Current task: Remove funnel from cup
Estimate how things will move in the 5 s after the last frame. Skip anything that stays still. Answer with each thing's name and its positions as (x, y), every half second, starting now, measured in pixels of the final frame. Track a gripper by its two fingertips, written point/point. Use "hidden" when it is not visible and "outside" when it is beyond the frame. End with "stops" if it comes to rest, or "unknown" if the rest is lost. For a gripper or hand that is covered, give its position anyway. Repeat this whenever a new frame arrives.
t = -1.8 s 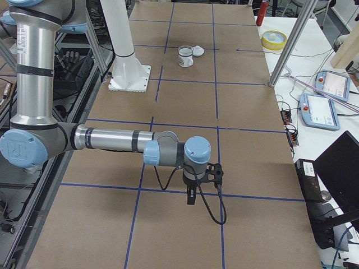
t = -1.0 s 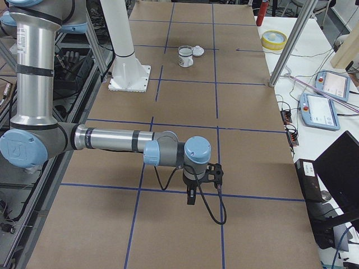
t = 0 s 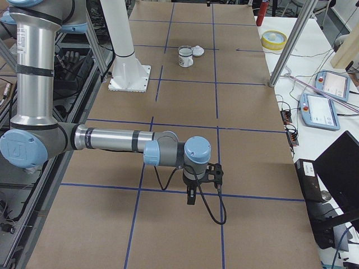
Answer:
clear funnel: (186, 51) (186, 51) (186, 51) (186, 51) (186, 51) (186, 51) (190, 41) (197, 26) (211, 26) (222, 35) (225, 50)
robot's left gripper: (209, 5)/(208, 9) (200, 20)/(199, 24) (191, 34)/(190, 40) (189, 47)/(189, 53) (186, 53)/(186, 60) (186, 58)/(186, 61) (185, 52)/(186, 53) (196, 31)/(196, 31) (213, 22)/(213, 22) (228, 33)/(230, 33) (229, 48)/(230, 47)

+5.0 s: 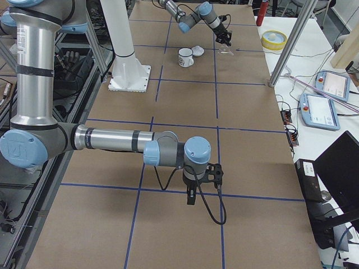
robot's left gripper: (229, 48)/(230, 47) (225, 54)/(227, 54) (227, 54)/(228, 53) (225, 54)/(231, 51) (223, 53)/(232, 49) (214, 45)/(222, 45) (208, 40)/(212, 44) (203, 40)/(204, 46) (202, 41)/(202, 47) (202, 44)/(202, 49) (200, 46)/(200, 51)

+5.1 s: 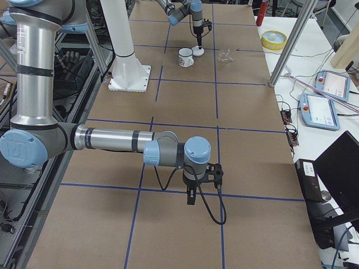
white lid with knob: (197, 51) (197, 51) (197, 51) (197, 51) (197, 51) (197, 50) (196, 49) (195, 38) (193, 36) (189, 42) (186, 47)
robot's left gripper: (199, 46)/(200, 52) (198, 48)/(199, 52) (198, 49)/(199, 52) (198, 49)/(198, 52) (198, 49)/(198, 52) (198, 49)/(198, 52) (197, 48)/(197, 50) (196, 35)/(196, 38) (192, 35)/(193, 37) (188, 44)/(189, 46) (185, 46)/(186, 49)

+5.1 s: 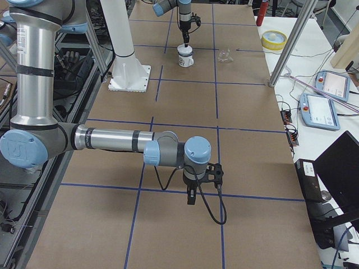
robot's left gripper: (185, 47)/(186, 49) (185, 48)/(186, 50) (185, 45)/(187, 51) (185, 44)/(187, 50) (186, 46)/(188, 52) (188, 51)/(191, 57) (189, 54)/(191, 60) (187, 55)/(189, 61) (187, 55)/(189, 62) (187, 55)/(188, 61) (193, 44)/(195, 49)

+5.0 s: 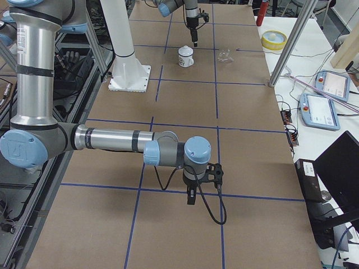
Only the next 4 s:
robot's left gripper: (193, 44)/(195, 49) (211, 26)/(211, 30) (218, 10)/(217, 15) outside/(206, 2) outside/(200, 0) stops

